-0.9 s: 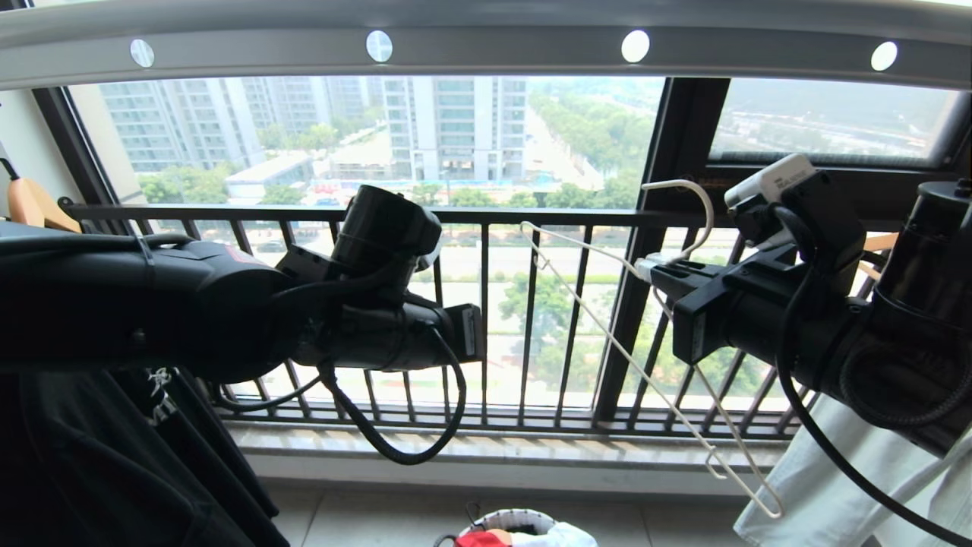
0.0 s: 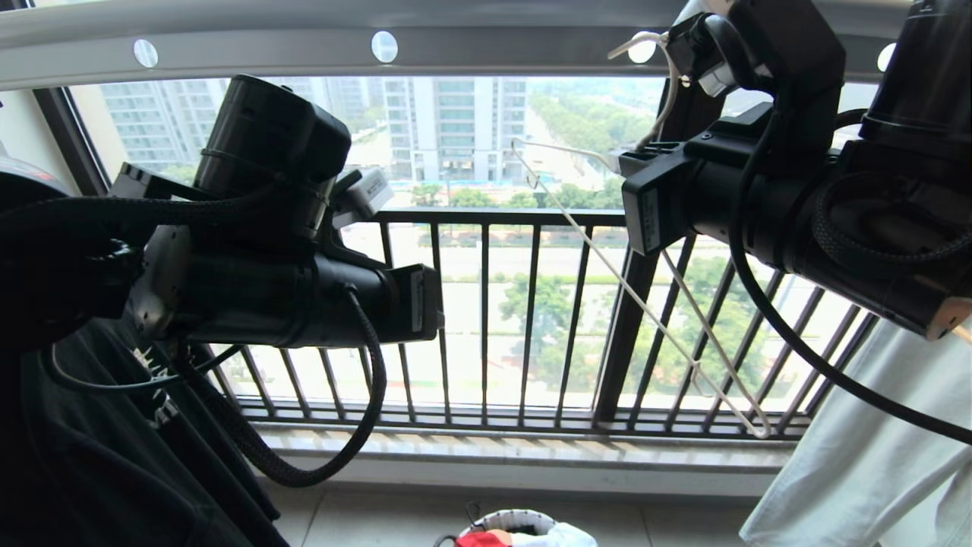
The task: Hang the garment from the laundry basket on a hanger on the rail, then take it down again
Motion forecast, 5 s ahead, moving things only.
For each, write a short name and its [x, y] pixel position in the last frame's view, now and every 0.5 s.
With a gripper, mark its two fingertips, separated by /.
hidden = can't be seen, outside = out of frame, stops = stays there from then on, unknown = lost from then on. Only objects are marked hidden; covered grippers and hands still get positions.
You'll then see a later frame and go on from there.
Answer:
white wire hanger: [644, 245] [656, 230] [673, 237] [656, 241] [639, 245] [629, 254] [634, 269] [633, 267] [650, 263] [650, 259] [647, 254]
robot's left gripper: [443, 318]/[446, 318] [428, 304]/[431, 304] [418, 293]/[422, 292] [408, 282]/[411, 281] [405, 280]/[408, 279] [404, 279]/[408, 278] [402, 277]/[406, 276] [403, 280]/[406, 279] [382, 346]/[385, 347] [208, 475]/[212, 477] outside
robot's right gripper: [619, 153]/[624, 151] [631, 136]/[636, 134] [651, 143]/[656, 140] [647, 144]/[652, 142] [620, 156]/[625, 154] [615, 163]/[620, 160] [594, 171]/[652, 141] [611, 185]/[704, 136] [850, 209]/[926, 168] outside outside

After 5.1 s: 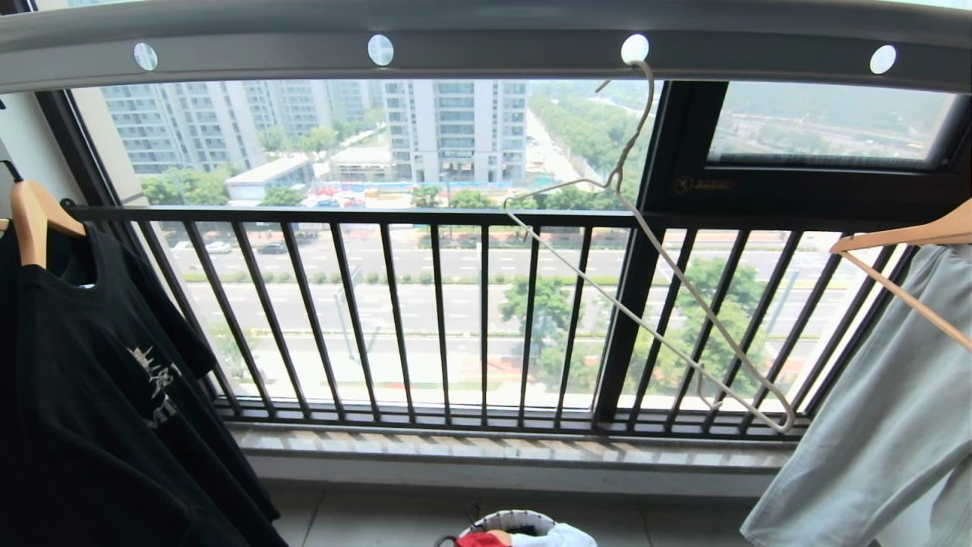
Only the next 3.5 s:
white wire hanger: [647, 254] [654, 251] [649, 248] [654, 243] [650, 240] [645, 237] stops

